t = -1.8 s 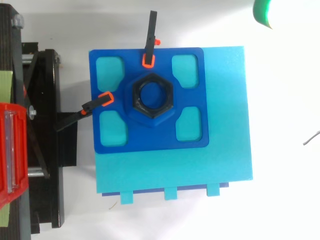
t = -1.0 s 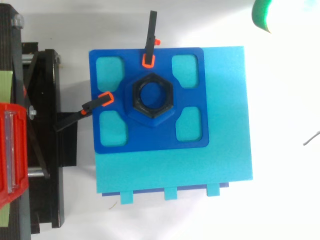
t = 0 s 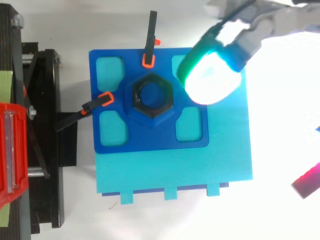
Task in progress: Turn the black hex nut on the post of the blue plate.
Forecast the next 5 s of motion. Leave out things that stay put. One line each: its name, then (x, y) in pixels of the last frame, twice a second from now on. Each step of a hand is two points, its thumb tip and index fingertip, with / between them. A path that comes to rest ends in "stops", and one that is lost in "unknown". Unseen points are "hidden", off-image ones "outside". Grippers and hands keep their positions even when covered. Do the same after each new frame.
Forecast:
five-fingered robot hand: (300, 165)/(206, 90) (233, 178)/(159, 116) (181, 185)/(120, 131) (158, 184)/(103, 134) (154, 177)/(105, 130) (155, 171)/(108, 126) (157, 167)/(110, 123) (158, 162)/(115, 117) (160, 153)/(119, 110) (160, 146)/(120, 103) (164, 142)/(122, 97)

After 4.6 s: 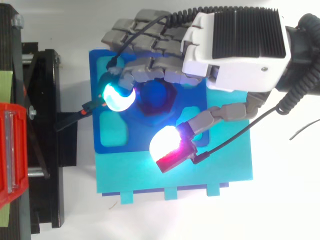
black hex nut: (155, 95) (155, 96) (155, 96) (155, 97) (154, 97) (154, 97) (154, 98) (154, 99) (153, 100) (151, 100) (150, 100)
five-fingered robot hand: (160, 145)/(120, 102) (166, 141)/(122, 96) (171, 137)/(124, 90) (180, 133)/(127, 84) (190, 127)/(137, 75) (202, 128)/(147, 72) (212, 134)/(152, 74) (222, 139)/(157, 75) (234, 147)/(166, 78) (238, 160)/(173, 84) (239, 175)/(180, 94)

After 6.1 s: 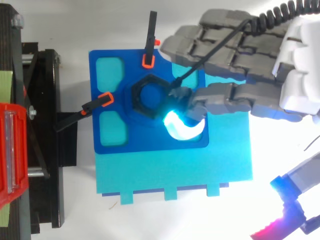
five-fingered robot hand: (253, 208)/(184, 130) (195, 200)/(116, 163) (157, 167)/(82, 159) (164, 128)/(95, 118) (167, 130)/(100, 114) (167, 131)/(102, 109) (169, 135)/(105, 105) (170, 139)/(108, 105) (172, 139)/(110, 106) (174, 136)/(117, 101) (176, 130)/(122, 93)

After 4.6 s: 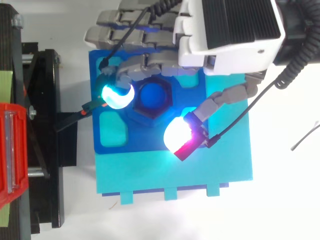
five-fingered robot hand: (174, 136)/(118, 100) (177, 128)/(123, 91) (181, 120)/(127, 82) (189, 120)/(132, 80) (197, 121)/(138, 79) (205, 123)/(143, 78) (214, 126)/(149, 77) (224, 130)/(161, 78) (242, 143)/(192, 92) (243, 159)/(190, 109) (216, 158)/(158, 125)

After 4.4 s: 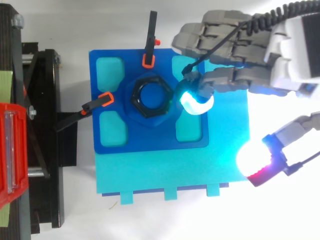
five-fingered robot hand: (248, 160)/(197, 106) (222, 158)/(164, 122) (195, 157)/(132, 138) (173, 151)/(106, 148) (174, 126)/(109, 119) (174, 121)/(111, 113) (176, 121)/(113, 108) (176, 120)/(115, 103) (176, 121)/(118, 96) (175, 122)/(122, 89) (176, 123)/(123, 86)

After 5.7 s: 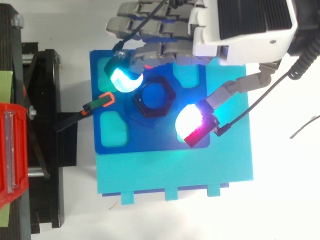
five-fingered robot hand: (186, 123)/(127, 83) (194, 122)/(134, 80) (198, 122)/(139, 76) (207, 121)/(147, 73) (215, 121)/(155, 74) (225, 128)/(165, 79) (234, 134)/(174, 83) (237, 142)/(186, 95) (239, 162)/(191, 115) (229, 181)/(174, 128) (213, 192)/(151, 134)

